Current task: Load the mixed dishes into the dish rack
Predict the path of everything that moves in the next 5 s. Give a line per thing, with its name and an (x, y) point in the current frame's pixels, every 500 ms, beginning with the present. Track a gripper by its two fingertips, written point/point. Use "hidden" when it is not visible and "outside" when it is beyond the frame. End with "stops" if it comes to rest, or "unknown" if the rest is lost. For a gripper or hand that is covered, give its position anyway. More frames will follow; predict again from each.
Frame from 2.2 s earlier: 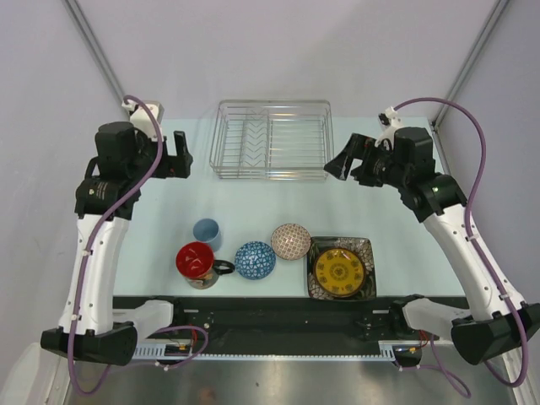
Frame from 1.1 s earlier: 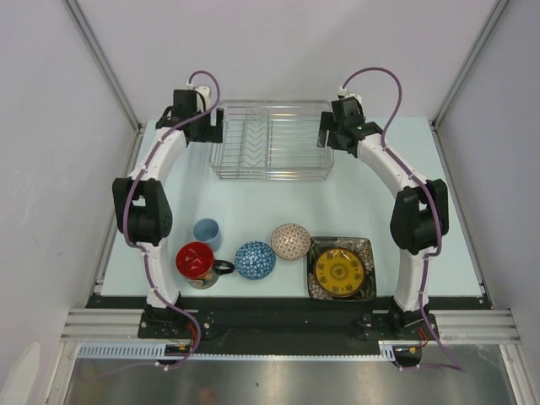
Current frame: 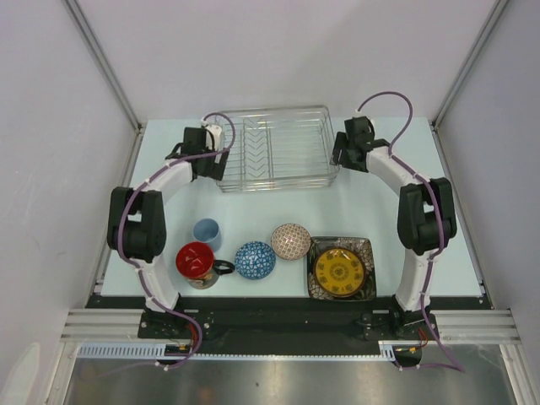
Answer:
wire dish rack: (276, 150) (278, 161) (281, 168) (285, 172) stops
robot's left gripper: (193, 165)/(218, 173) (193, 174)/(218, 183) (195, 180)/(220, 189) (180, 141)/(210, 152) (245, 185)/(264, 210) (264, 207)/(280, 231) (266, 205)/(283, 229) (257, 194)/(276, 218) (261, 225)/(277, 247) (267, 232)/(282, 253) (276, 225)/(291, 246)
robot's right gripper: (337, 163)/(357, 167) (341, 185)/(360, 189) (345, 194)/(368, 200) (353, 187)/(382, 193) (342, 197)/(374, 199) (358, 200)/(389, 205) (359, 203)/(389, 208) (354, 210)/(384, 213) (355, 210)/(385, 214) (355, 212)/(385, 215) (354, 215)/(384, 218)

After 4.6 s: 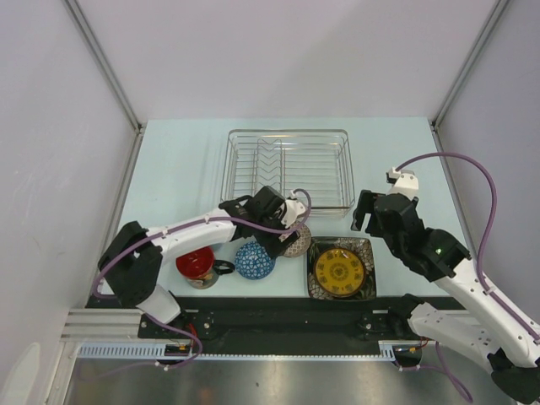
brown patterned bowl: (292, 240) (292, 238) (292, 237) (293, 237) (295, 240) (295, 236) (280, 182) (238, 159) (228, 149) (230, 141) (233, 142)
robot's left gripper: (268, 231)/(283, 253) (276, 225)/(291, 246) (273, 223)/(289, 243) (269, 229)/(286, 245) (279, 235)/(283, 238) (282, 232)/(283, 232) (278, 172)/(278, 172) (210, 143)/(210, 143) (218, 130)/(218, 130) (224, 132)/(224, 132) (230, 132)/(230, 132)
robot's right gripper: (356, 212)/(385, 216) (354, 215)/(383, 218) (355, 216)/(384, 219) (357, 219)/(384, 221) (352, 223)/(378, 224) (340, 231)/(363, 229) (304, 258)/(326, 246) (276, 267)/(300, 248) (254, 277)/(276, 253) (243, 291)/(260, 264) (244, 287)/(258, 263)

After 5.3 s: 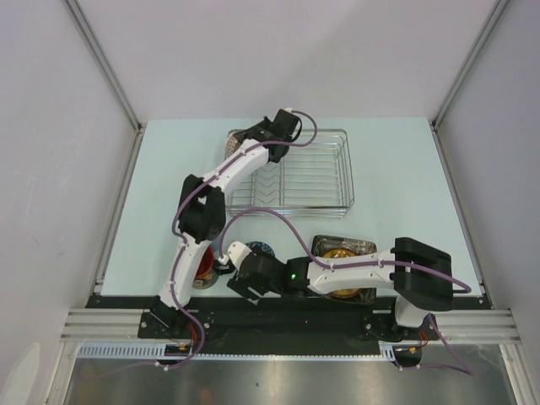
brown patterned bowl: (237, 146) (241, 156) stops
blue patterned bowl: (255, 260) (255, 260) (256, 259) (259, 256) (262, 255) (261, 252) (260, 210) (246, 174) (242, 173) (242, 183) (241, 190)
robot's left gripper: (235, 135)/(235, 136) (234, 135)/(242, 152) (231, 129)/(242, 153) (208, 92)/(230, 114) (170, 111)/(202, 126) (174, 120)/(205, 135) (152, 121)/(187, 127) (160, 149)/(195, 156) (161, 160)/(196, 171) (175, 165)/(208, 179) (183, 170)/(214, 187)
robot's right gripper: (245, 288)/(258, 265) (246, 285)/(257, 266) (249, 279)/(254, 271) (251, 272)/(251, 272) (249, 277)/(258, 264) (252, 271)/(253, 269) (248, 229)/(248, 229) (242, 156)/(242, 156) (239, 158)/(239, 158) (241, 169)/(241, 169) (239, 174)/(244, 180)

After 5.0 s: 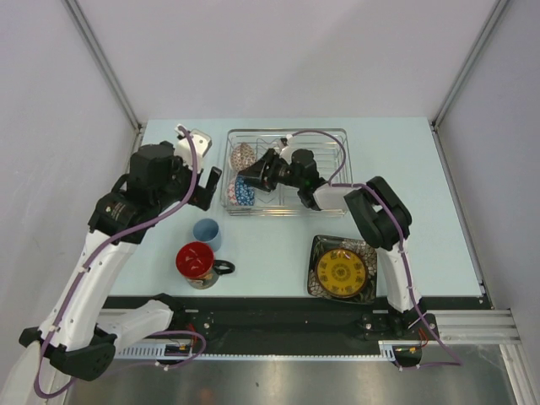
round yellow plate: (341, 273) (341, 273) (341, 273) (341, 273) (340, 273) (331, 274) (308, 284) (308, 284) (309, 284) stops
black floral square plate: (343, 269) (343, 269) (343, 269) (343, 269) (341, 269) (333, 271) (307, 280) (307, 281) (308, 281) (310, 280) (314, 278)
robot's left gripper: (183, 170)/(215, 187) (207, 176)/(234, 197) (251, 207)/(269, 235) (259, 225)/(273, 252) (263, 228)/(277, 254) (263, 228)/(276, 254) (260, 229)/(272, 255) (255, 236)/(265, 264) (260, 256)/(265, 284) (263, 251)/(269, 278) (269, 226)/(279, 251)
robot's right gripper: (239, 174)/(245, 181) (261, 147)/(276, 154) (358, 218)/(385, 236) (374, 259)/(399, 280) (357, 250)/(381, 268) (336, 245)/(361, 258) (309, 244)/(334, 256) (330, 248)/(358, 259) (331, 269)/(361, 276) (340, 266)/(370, 274) (334, 268)/(363, 276)

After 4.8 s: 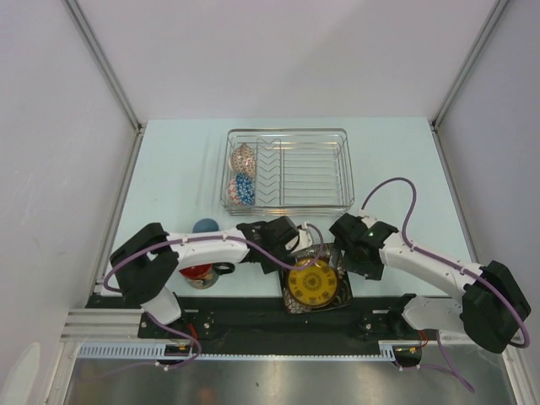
round yellow plate: (312, 283) (313, 282) (314, 282) (312, 281) (310, 280) (309, 278) (307, 273) (307, 269) (305, 264) (305, 261) (302, 253)
robot's left gripper: (263, 236)/(272, 262) (262, 222)/(274, 248) (263, 246)/(271, 273) (267, 250)/(273, 277) (272, 249)/(279, 275) (273, 253)/(278, 280) (277, 263)/(280, 290) (276, 261)/(278, 288) (273, 258)/(276, 285) (273, 257)/(276, 284) (266, 229)/(274, 260)
robot's right gripper: (336, 268)/(365, 276) (336, 261)/(363, 270) (321, 274)/(345, 280) (318, 275)/(339, 283) (318, 276)/(332, 284) (317, 275)/(331, 284) (313, 272)/(326, 280) (313, 270)/(324, 277) (311, 264)/(320, 270) (310, 262)/(311, 263) (310, 252)/(311, 253)

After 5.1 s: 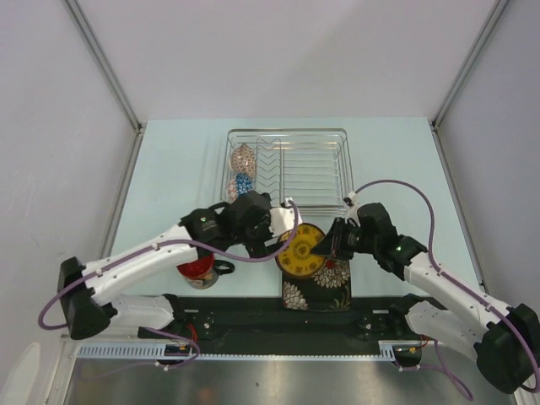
round yellow plate: (301, 251) (283, 132) (271, 126) (272, 148) (268, 152) (266, 151) (265, 155) stops
robot's left gripper: (258, 216)/(269, 247) (217, 197)/(238, 223) (201, 199)/(224, 223) (205, 202)/(226, 226) (206, 202)/(227, 226) (206, 202)/(227, 225) (207, 203)/(227, 226) (207, 202)/(227, 226) (213, 199)/(232, 223) (251, 237)/(257, 268) (261, 246)/(265, 276)
robot's right gripper: (312, 251)/(313, 251) (301, 123)/(303, 122) (285, 129)/(286, 127) (284, 147)/(284, 144) (277, 147)/(277, 145) (273, 146)/(274, 144) (274, 151)/(274, 149) (264, 155)/(266, 146) (274, 140)/(296, 119) (340, 236)/(368, 243) (342, 278)/(364, 290)

